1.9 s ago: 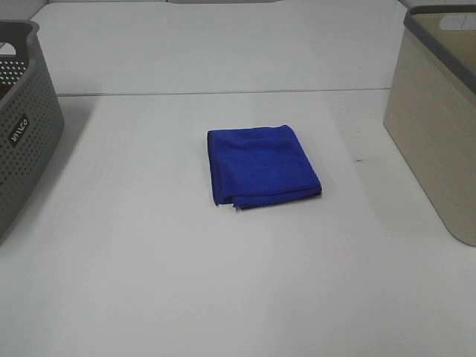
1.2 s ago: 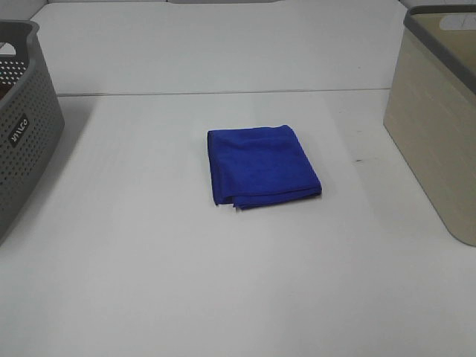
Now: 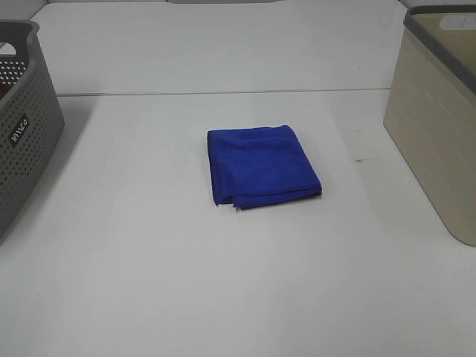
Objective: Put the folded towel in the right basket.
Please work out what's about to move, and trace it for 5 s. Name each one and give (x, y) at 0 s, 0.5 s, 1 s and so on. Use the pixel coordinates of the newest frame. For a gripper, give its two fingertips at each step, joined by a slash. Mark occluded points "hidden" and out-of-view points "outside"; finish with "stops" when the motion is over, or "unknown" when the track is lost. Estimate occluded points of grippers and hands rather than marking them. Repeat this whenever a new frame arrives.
folded blue towel: (262, 166) (262, 166) (262, 166) (262, 166) (262, 166) (262, 166) (262, 166) (262, 166) (262, 166) (260, 166) (236, 170)
black robot gripper: outside outside outside outside outside outside (325, 79)/(389, 96) (296, 114)/(351, 129) (287, 152)/(336, 164) (276, 151)/(319, 164) (261, 167)/(272, 166)

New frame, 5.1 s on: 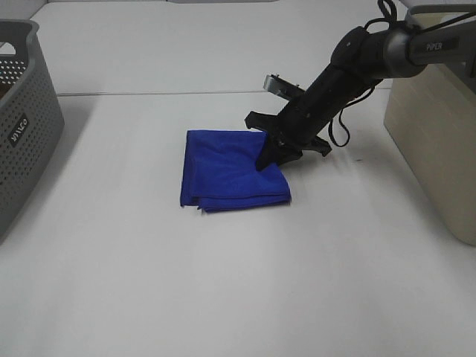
folded blue towel: (233, 170) (266, 74) hidden hidden hidden hidden hidden hidden hidden hidden hidden
black robot gripper: (259, 169)/(266, 166) (268, 43)/(273, 42) outside outside outside outside outside outside outside outside outside

